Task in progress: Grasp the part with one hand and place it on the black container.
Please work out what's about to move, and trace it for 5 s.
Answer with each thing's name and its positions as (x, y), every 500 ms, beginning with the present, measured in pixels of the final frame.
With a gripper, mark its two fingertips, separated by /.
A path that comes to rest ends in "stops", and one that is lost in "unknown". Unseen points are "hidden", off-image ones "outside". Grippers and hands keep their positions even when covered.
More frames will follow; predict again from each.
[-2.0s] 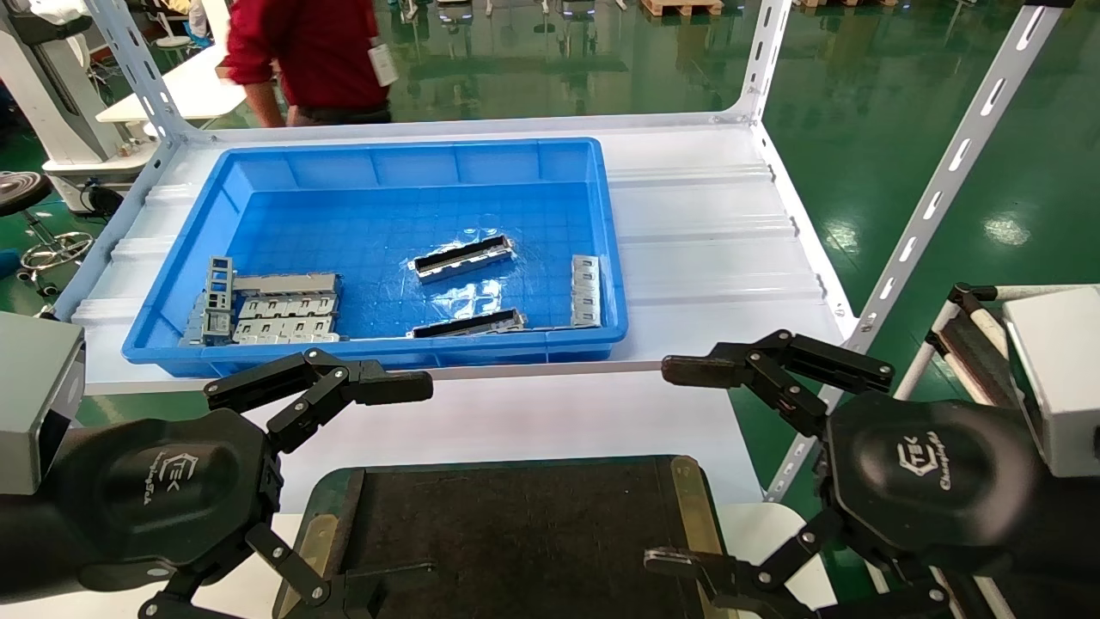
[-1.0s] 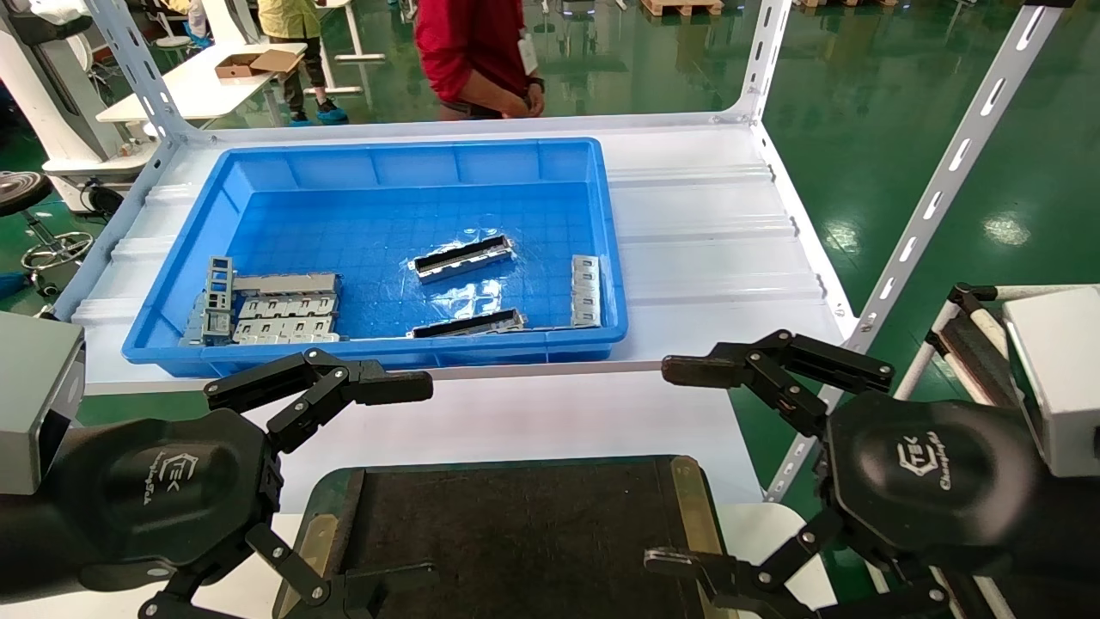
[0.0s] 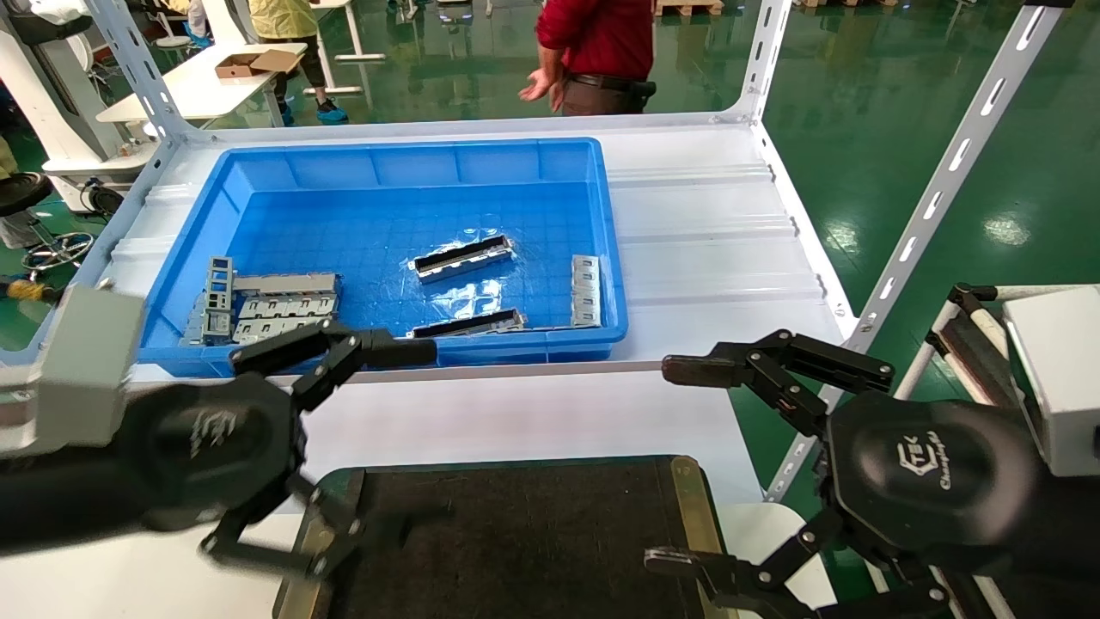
metal bracket with black strip: (462, 258) (462, 258) (462, 258) (462, 258) (462, 258) (461, 258) (459, 255) (452, 245) (449, 241) (485, 210) (528, 213)
robot's left gripper: (435, 491)/(423, 364) (464, 372)/(436, 287) (477, 288)/(441, 226) (475, 266)/(436, 214) (455, 260)/(413, 215) (448, 264)/(404, 222) (447, 269)/(409, 233) (437, 268)/(416, 249) (432, 259)/(420, 249) (460, 229)/(449, 219) (489, 240)/(479, 227)
robot's right gripper: (718, 543)/(720, 394) (718, 543)/(720, 394) (718, 543)/(720, 394) (718, 543)/(720, 394) (718, 543)/(720, 394) (717, 542)/(719, 395) (708, 527)/(711, 403) (693, 494)/(696, 426) (689, 467)/(689, 449) stops

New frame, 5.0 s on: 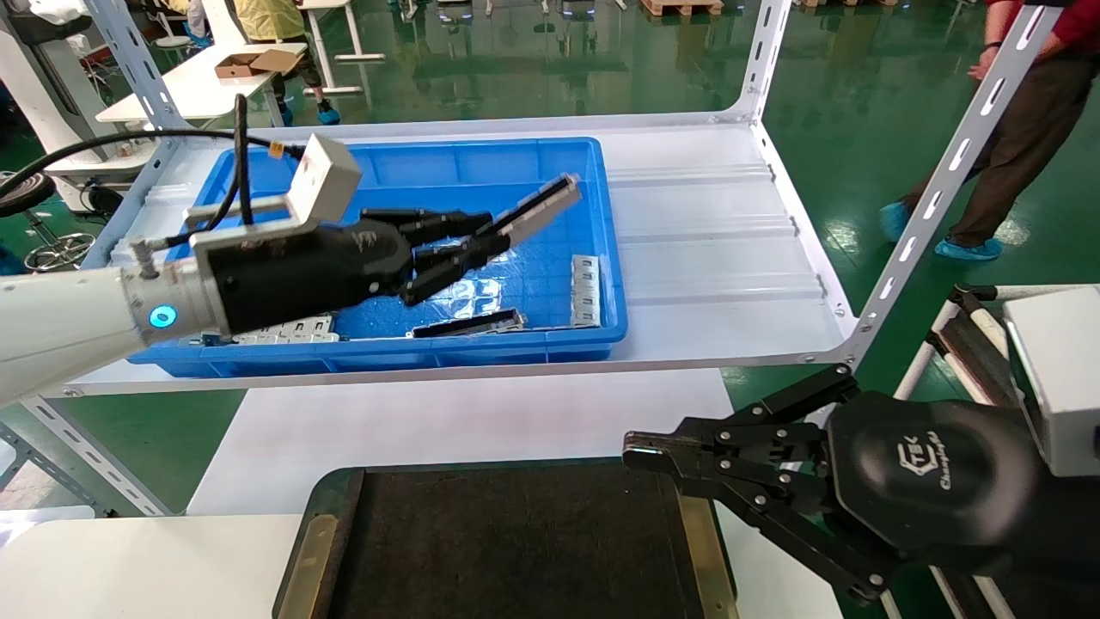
metal bracket with black strip: (528, 213) (560, 352) (636, 605) (632, 617) (589, 562) (545, 507) (543, 504) (539, 504) (530, 509) (522, 519) (519, 525)
robot's left gripper: (489, 240)/(479, 227) (512, 356)/(505, 340) (553, 585)/(548, 563) outside (555, 600)/(542, 593) (544, 544)/(531, 543) (542, 530)/(529, 531) (539, 525)/(526, 528) (530, 528)/(517, 532) (518, 544)/(505, 549) (515, 572)/(500, 579)

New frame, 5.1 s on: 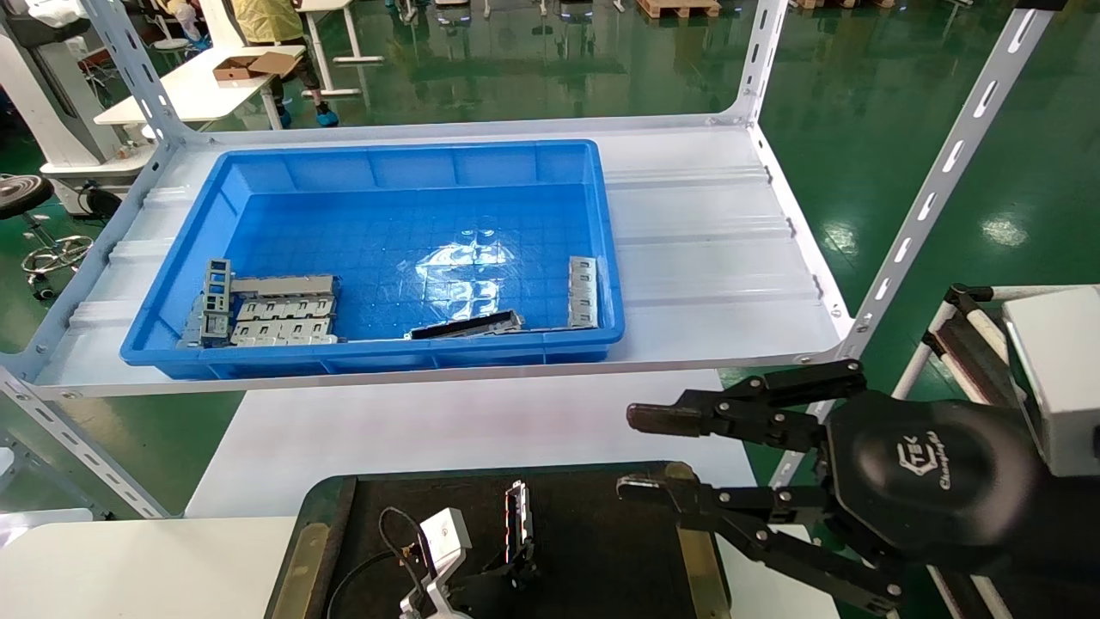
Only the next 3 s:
robot's left gripper: (518, 573)/(502, 580) (548, 538)/(518, 551) (552, 537)/(503, 555) (538, 522)/(487, 535) (501, 539)/(452, 532) (449, 570)/(402, 540) (432, 583)/(389, 540)
robot's right gripper: (689, 470)/(690, 446) (695, 500)/(698, 422) (711, 531)/(713, 401) (718, 542)/(720, 395) stops

